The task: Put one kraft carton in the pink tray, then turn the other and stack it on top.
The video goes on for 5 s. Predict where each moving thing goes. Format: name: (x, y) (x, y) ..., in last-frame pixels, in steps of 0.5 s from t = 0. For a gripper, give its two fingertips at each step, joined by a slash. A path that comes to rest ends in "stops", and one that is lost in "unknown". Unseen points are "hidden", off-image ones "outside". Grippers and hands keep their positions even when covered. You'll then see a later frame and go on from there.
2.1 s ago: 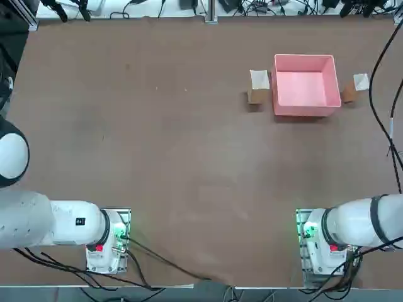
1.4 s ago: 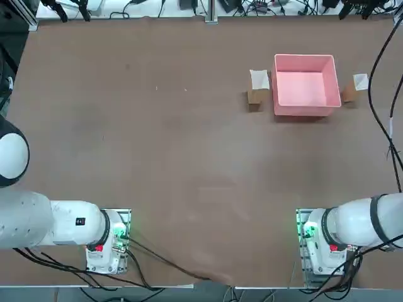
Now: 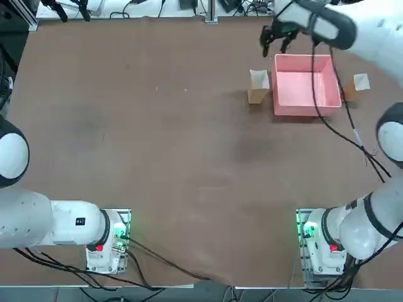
wider kraft carton with white top: (259, 87) (259, 87) (259, 87) (259, 87) (259, 84) (267, 70) (280, 47) (309, 37) (322, 40) (320, 52) (313, 67)
right gripper: (264, 56)/(283, 52) (252, 66)/(269, 63) (244, 78)/(259, 75) (247, 84)/(256, 82) (251, 84)/(254, 82) (257, 69)/(260, 68) (268, 45)/(271, 43) (298, 36)/(302, 34) (320, 43)/(322, 42) (321, 57)/(323, 55) (315, 75)/(317, 72)

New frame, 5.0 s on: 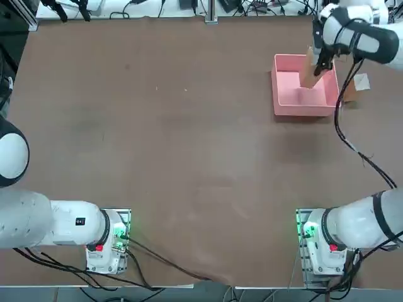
wider kraft carton with white top: (313, 67) (307, 70) (305, 77) stops
right gripper: (315, 75)/(317, 72) (312, 79)/(313, 76) (309, 82)/(310, 79) (312, 78)/(312, 69) (315, 74)/(315, 60) (324, 68)/(324, 50) (343, 60)/(349, 45) (352, 61)/(360, 49) (353, 64)/(365, 58) (354, 67)/(371, 66) (351, 73)/(369, 74)

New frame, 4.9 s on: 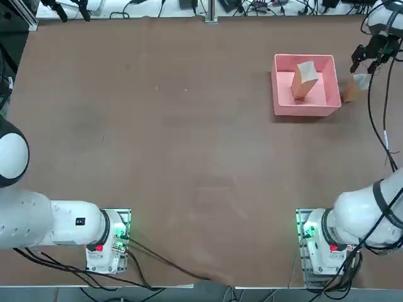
narrower kraft carton with white top: (355, 88) (355, 88) (355, 88) (356, 88) (356, 88) (363, 78) (367, 63) (356, 52) (338, 47) (321, 47) (314, 56)
right gripper: (351, 72)/(370, 73) (348, 77)/(365, 78) (347, 83)/(360, 83) (349, 85)/(357, 85) (351, 88)/(354, 87) (358, 79)/(361, 78) (365, 62)/(368, 61) (356, 51)/(359, 49) (340, 49)/(343, 47) (327, 51)/(329, 48) (322, 62)/(323, 59)

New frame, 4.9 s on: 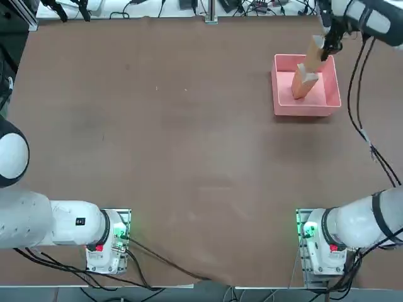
narrower kraft carton with white top: (315, 54) (311, 60) (310, 61) (311, 63) (306, 77) stops
right gripper: (322, 60)/(324, 57) (320, 66)/(321, 63) (319, 68)/(320, 65) (319, 70)/(320, 67) (321, 75)/(317, 63) (327, 66)/(327, 48) (333, 51)/(337, 33) (339, 31)/(347, 18) (341, 14)/(356, 9) (333, 9)/(359, 13) (330, 8)/(358, 14)

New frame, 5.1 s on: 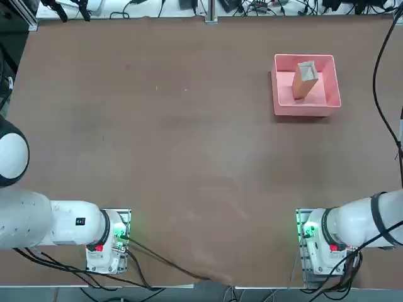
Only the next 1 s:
right gripper: (330, 8)/(358, 14) (331, 13)/(356, 15) (334, 17)/(357, 17)

